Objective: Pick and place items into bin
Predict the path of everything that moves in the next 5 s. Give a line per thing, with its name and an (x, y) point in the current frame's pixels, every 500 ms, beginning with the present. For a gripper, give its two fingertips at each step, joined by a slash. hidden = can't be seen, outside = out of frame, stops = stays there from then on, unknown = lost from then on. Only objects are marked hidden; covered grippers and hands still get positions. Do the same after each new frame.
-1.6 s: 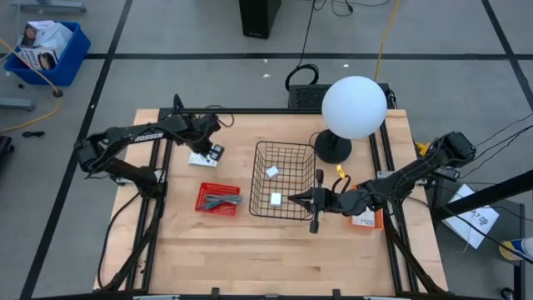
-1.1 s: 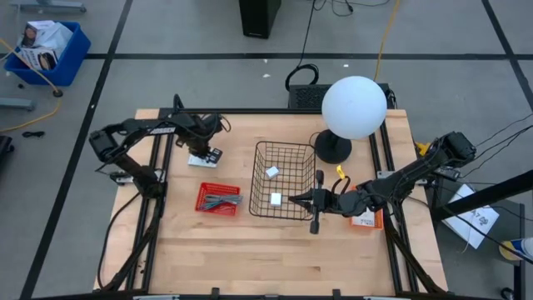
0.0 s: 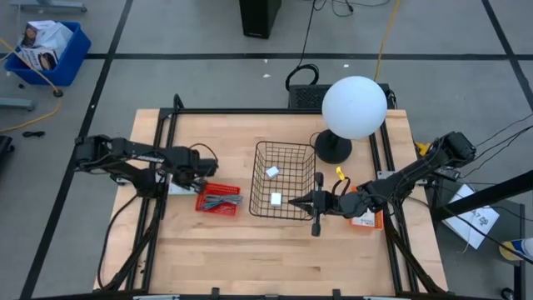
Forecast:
white and green product box: (182, 187) (182, 201) (186, 218) (202, 242) (216, 250) (235, 241) stops
red plastic basket: (217, 199) (218, 199) (219, 200) (225, 203) (228, 204) (230, 201) (229, 200) (226, 196) stops
grey bundled cable: (221, 201) (221, 200) (223, 201) (228, 203) (231, 204) (233, 201) (233, 199) (230, 196) stops
robot's left gripper: (183, 187)/(183, 187) (183, 199)/(184, 200) (182, 216)/(183, 217) (201, 239)/(201, 239) (209, 248)/(209, 248) (231, 240)/(231, 240) (236, 238)/(236, 238) (227, 222)/(227, 222) (225, 216)/(226, 216) (230, 226)/(231, 226) (226, 229)/(227, 229)
robot's right gripper: (288, 201)/(288, 201) (289, 203)/(289, 203) (289, 204)/(289, 204) (289, 204)/(289, 204) (289, 204)/(289, 204) (289, 204)/(289, 204) (289, 204)/(289, 204) (289, 205)/(289, 205) (289, 206)/(289, 206) (292, 230)/(292, 230) (269, 256)/(269, 256)

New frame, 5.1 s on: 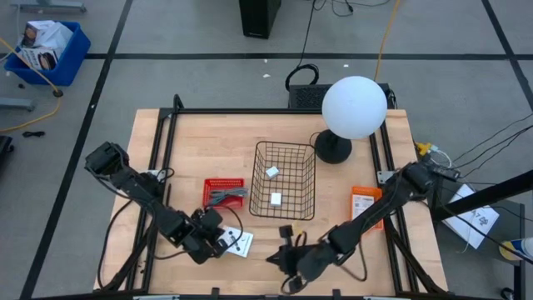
white and green product box: (236, 241) (240, 242) (245, 243) (247, 245) (249, 246) (249, 246) (249, 245) (248, 245) (247, 246) (248, 250) (255, 253)
robot's left gripper: (225, 231)/(225, 231) (219, 236)/(219, 236) (225, 239)/(225, 239) (229, 246)/(229, 246) (235, 249)/(235, 250) (235, 249)/(236, 249) stops
robot's right gripper: (267, 259)/(267, 259) (262, 252)/(262, 252) (268, 245)/(268, 245) (274, 250)/(274, 250) (279, 252)/(279, 252) (278, 255)/(278, 255) (273, 256)/(273, 256) (266, 259)/(266, 259) (267, 263)/(267, 262) (269, 267)/(267, 263) (272, 266)/(267, 258)

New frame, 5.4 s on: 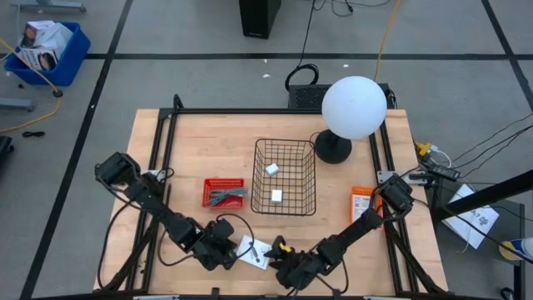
robot's left gripper: (238, 246)/(238, 246) (239, 245)/(239, 245) (240, 245)/(240, 245) (237, 245)/(237, 245) (239, 244)/(239, 244) (237, 242)/(237, 242) (232, 256)/(232, 256) (233, 260)/(233, 260) (238, 250)/(238, 251) (238, 250)/(238, 251) (243, 251)/(243, 251)
robot's right gripper: (270, 260)/(265, 252) (266, 256)/(262, 248) (264, 256)/(261, 248) (268, 259)/(264, 252) (269, 262)/(266, 253) (269, 259)/(269, 258) (268, 247)/(268, 247) (264, 239)/(264, 239) (260, 259)/(260, 259) stops

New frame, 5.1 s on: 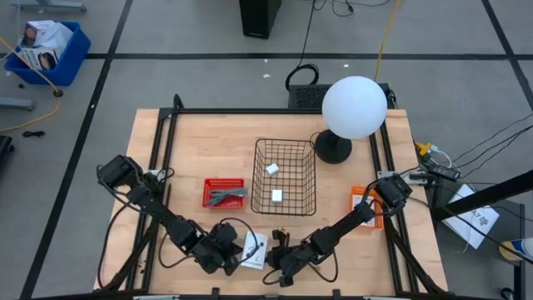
robot's left gripper: (243, 250)/(244, 251) (251, 253)/(252, 253) (255, 250)/(255, 251) (253, 248)/(253, 249) (251, 249)/(252, 250) (240, 236)/(240, 236) (242, 238)/(242, 238) (242, 238)/(242, 238) (248, 243)/(248, 243) (239, 231)/(239, 232) (248, 242)/(248, 242)

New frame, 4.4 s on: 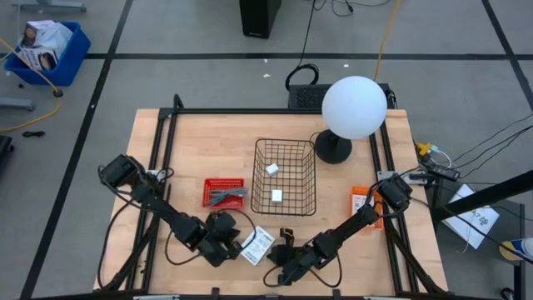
robot's left gripper: (241, 233)/(241, 233) (246, 241)/(246, 241) (252, 245)/(252, 245) (252, 245)/(252, 245) (254, 245)/(254, 246) (254, 244)/(255, 245) (254, 242)/(255, 243) (254, 237)/(254, 238) stops
robot's right gripper: (267, 256)/(267, 256) (265, 252)/(265, 252) (265, 253)/(265, 253) (259, 257)/(259, 257) (254, 252)/(254, 252) (251, 247)/(251, 247) (249, 243)/(249, 243) (249, 242)/(249, 242) (249, 250)/(249, 247) (255, 251)/(253, 241) (255, 245)/(253, 235)

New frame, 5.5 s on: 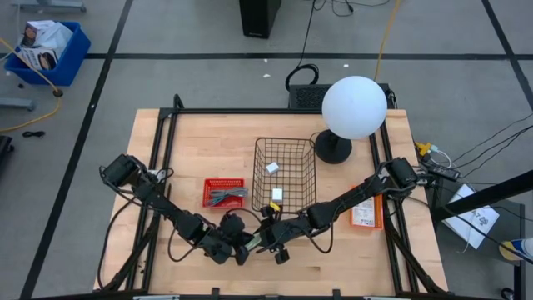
white and green product box: (254, 243) (254, 245) (257, 248) (277, 237) (324, 210) (356, 199) (356, 199) (363, 201) (365, 204) stops
robot's right gripper: (257, 244)/(254, 234) (258, 247)/(255, 238) (259, 247)/(258, 245) (279, 246)/(279, 244) (340, 207)/(341, 205) (372, 210)/(373, 209) (371, 209)/(372, 208) (384, 210)/(385, 209) (395, 210)/(398, 208) (388, 219)/(392, 217) (380, 218)/(383, 216)

